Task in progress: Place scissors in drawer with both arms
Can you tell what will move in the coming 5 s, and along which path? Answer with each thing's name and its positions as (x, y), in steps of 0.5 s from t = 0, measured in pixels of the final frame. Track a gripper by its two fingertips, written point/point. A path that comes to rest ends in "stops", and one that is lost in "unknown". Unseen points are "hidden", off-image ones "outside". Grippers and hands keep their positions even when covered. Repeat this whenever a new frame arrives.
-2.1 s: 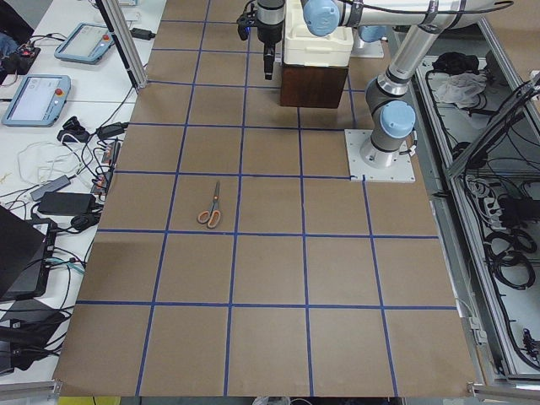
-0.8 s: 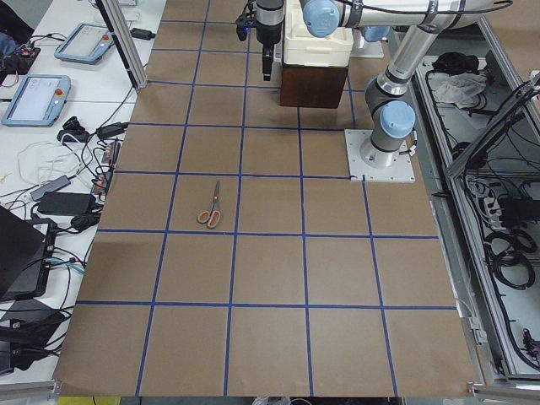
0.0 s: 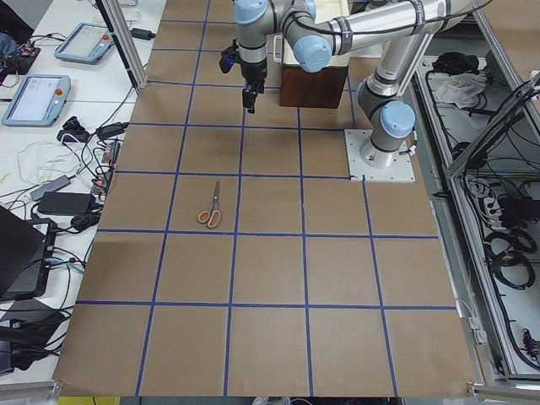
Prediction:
orange-handled scissors: (211, 208) (211, 208) (211, 208) (211, 208) (211, 208) (211, 208) (211, 208) (211, 208) (207, 201) (203, 192) (198, 183)
robot's left gripper: (252, 112)/(260, 94) (237, 137)/(253, 120) (222, 161)/(244, 150) (214, 186)/(238, 179) (205, 197)/(229, 196) (204, 202)/(228, 202) (203, 205)/(226, 205) (204, 206)/(223, 207) (209, 206)/(218, 207) (203, 196)/(213, 197) (197, 180)/(207, 182)
robot's right gripper: (258, 29)/(243, 20) (266, 40)/(247, 36) (270, 41)/(250, 41) (273, 45)/(254, 50) (275, 45)/(257, 51) (276, 46)/(257, 53) (276, 48)/(258, 54) (278, 47)/(260, 54) (279, 49)/(261, 56) stops

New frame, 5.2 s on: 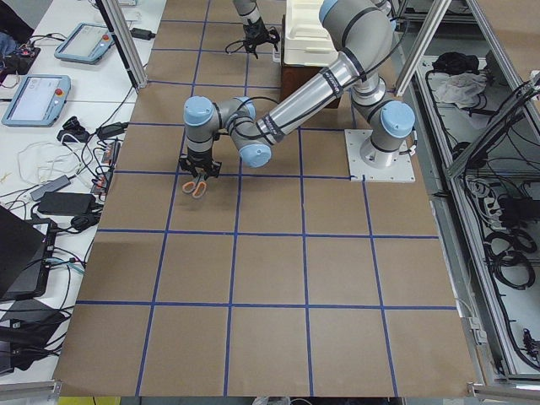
orange-handled scissors: (197, 180) (197, 177) (197, 174) (197, 172) (197, 170) (197, 166) (197, 161) (197, 156) (200, 144) (204, 130) (209, 115)
wooden drawer with white handle: (301, 56) (297, 55) (292, 55) (286, 55) (280, 55) (274, 55) (268, 55) (263, 55) stops
robot's left gripper: (197, 177)/(206, 179) (197, 177)/(207, 179) (197, 175)/(206, 178) (196, 169)/(205, 171) (197, 168)/(206, 170) (197, 168)/(206, 170) (198, 166)/(207, 168) (197, 156)/(207, 158) (199, 141)/(208, 143) (202, 127)/(212, 129) (207, 113)/(217, 114)
robot's right gripper: (276, 52)/(258, 58) (271, 50)/(252, 56) (266, 51)/(247, 57) (259, 52)/(241, 57) (254, 53)/(235, 57) (246, 52)/(228, 56) (241, 53)/(222, 56) (238, 53)/(219, 56) (235, 52)/(216, 55) (234, 55)/(215, 57) (232, 50)/(213, 52)

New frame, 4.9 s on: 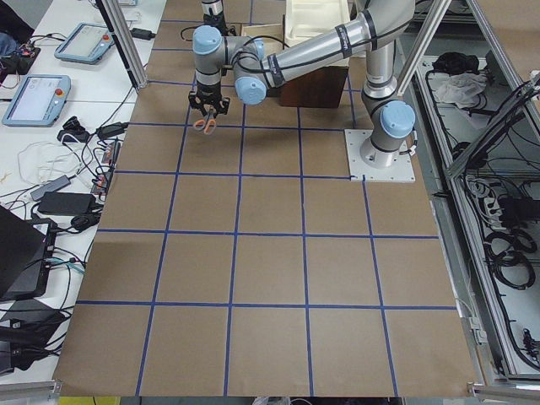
orange-handled scissors: (207, 119) (216, 101) (225, 84) (234, 66) (245, 54) (251, 55) (256, 59) (261, 62) stops
robot's left gripper: (206, 116)/(215, 118) (212, 99)/(222, 101) (222, 83)/(231, 84) (233, 65)/(242, 66) (245, 54)/(253, 55) (255, 52)/(264, 53) (260, 56)/(268, 57) (259, 56)/(269, 57) (251, 46)/(267, 43) (234, 46)/(248, 34) (241, 64)/(246, 46)
robot's right gripper: (233, 53)/(214, 55) (234, 35)/(214, 36) (239, 1)/outside outside outside outside outside outside outside outside outside

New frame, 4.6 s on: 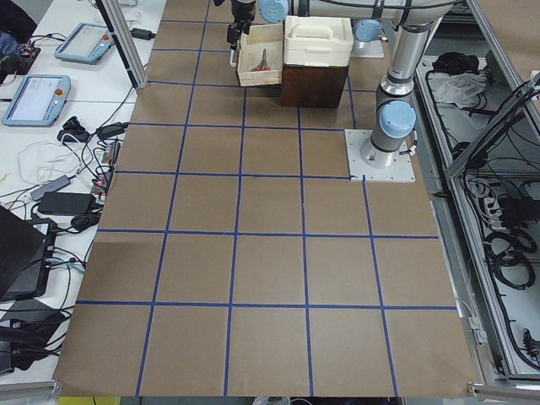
robot's left gripper: (234, 50)/(245, 35) (244, 65)/(247, 47) (250, 74)/(252, 57) (258, 77)/(259, 60) (263, 78)/(264, 60) stops

